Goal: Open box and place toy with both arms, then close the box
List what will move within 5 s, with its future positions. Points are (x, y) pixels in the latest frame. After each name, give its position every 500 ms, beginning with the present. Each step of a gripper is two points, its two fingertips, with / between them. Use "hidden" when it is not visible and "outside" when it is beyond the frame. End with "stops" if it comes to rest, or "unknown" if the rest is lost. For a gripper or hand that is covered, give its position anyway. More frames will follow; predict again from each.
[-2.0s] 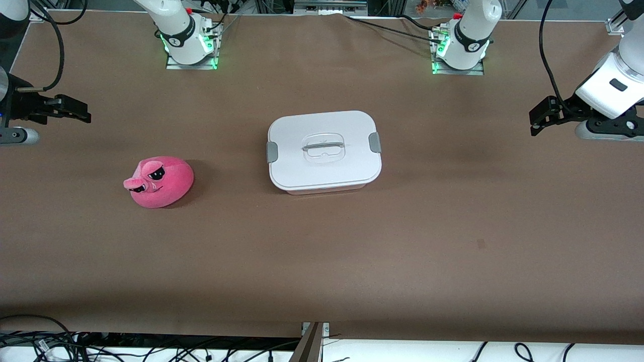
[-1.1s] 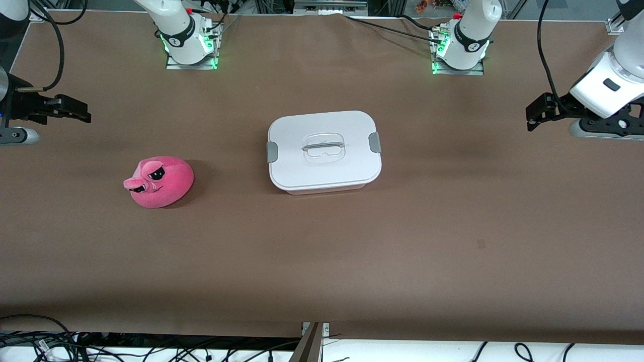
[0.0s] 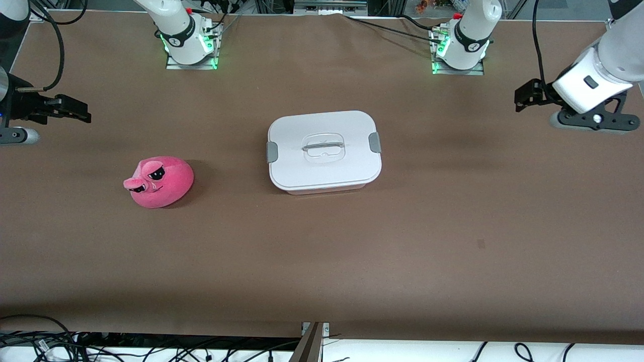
white box lid with handle: (324, 150) (324, 150) (324, 150) (324, 150) (324, 150) (324, 150) (324, 150) (330, 147) (357, 131) (403, 123) (483, 111)
pink plush toy: (160, 182) (160, 182) (160, 182) (160, 182) (160, 182) (160, 182) (160, 182) (163, 183) (168, 181) (177, 175) (220, 158)
robot's left gripper: (519, 108)/(561, 112) (499, 103)/(535, 123) (397, 115)/(418, 143) (367, 128)/(382, 157) (340, 138)/(350, 167) (322, 136)/(329, 164) (319, 133)/(323, 155) (322, 142)/(322, 144) (328, 127)/(328, 129) (395, 111)/(396, 114) (485, 109)/(487, 112)
robot's right gripper: (47, 120)/(88, 119) (47, 120)/(88, 119) (49, 121)/(89, 120) (72, 131)/(110, 128) (88, 155)/(118, 143) (110, 164)/(134, 148) (124, 175)/(146, 157) (139, 185)/(158, 169) (154, 181)/(157, 178) (160, 172)/(162, 170) (209, 151)/(210, 148)

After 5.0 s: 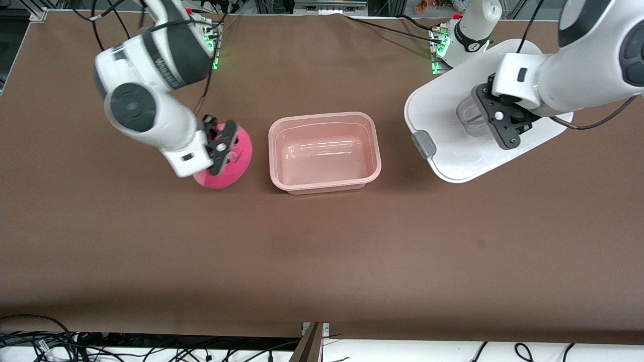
white box lid with handle: (487, 111) (505, 116) (513, 119) (509, 118) (506, 118) (501, 116) (444, 127) (382, 139) (359, 145) (339, 150) (326, 152)
pink plush toy: (222, 157) (253, 147) (269, 147) (298, 149) (307, 157) (307, 157) (307, 157) (307, 157) hidden hidden hidden
robot's left gripper: (487, 109)/(488, 112) (509, 116)/(511, 118) (517, 119)/(519, 121) (514, 118)/(515, 121) (511, 118)/(512, 120) (505, 116)/(507, 119) (466, 108)/(467, 111) (381, 130)/(381, 133) (332, 142)/(333, 144) (325, 148)/(325, 150) (325, 147)/(325, 149)
robot's right gripper: (212, 150)/(213, 147) (252, 134)/(253, 131) (274, 138)/(275, 136) (300, 136)/(313, 121) (245, 124)/(276, 105) (142, 151)/(181, 142) (86, 144)/(126, 139) (44, 121)/(85, 121) (32, 115)/(73, 116) (41, 105)/(81, 105) (50, 107)/(90, 106)

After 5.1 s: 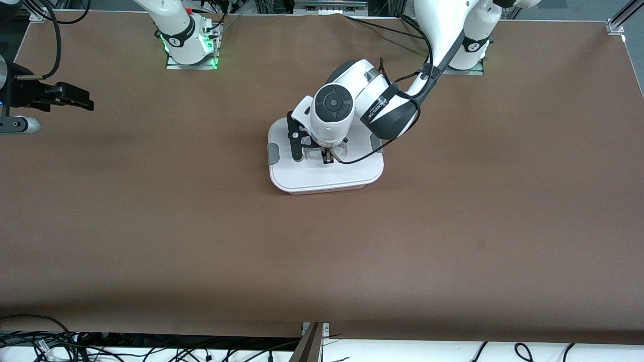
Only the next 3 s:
robot's left gripper: (324, 146)/(324, 148) (322, 145)/(322, 147) (323, 145)/(323, 147) (336, 113)/(344, 135) (417, 116)/(446, 142) (505, 128)/(547, 144) (550, 120)/(592, 129)

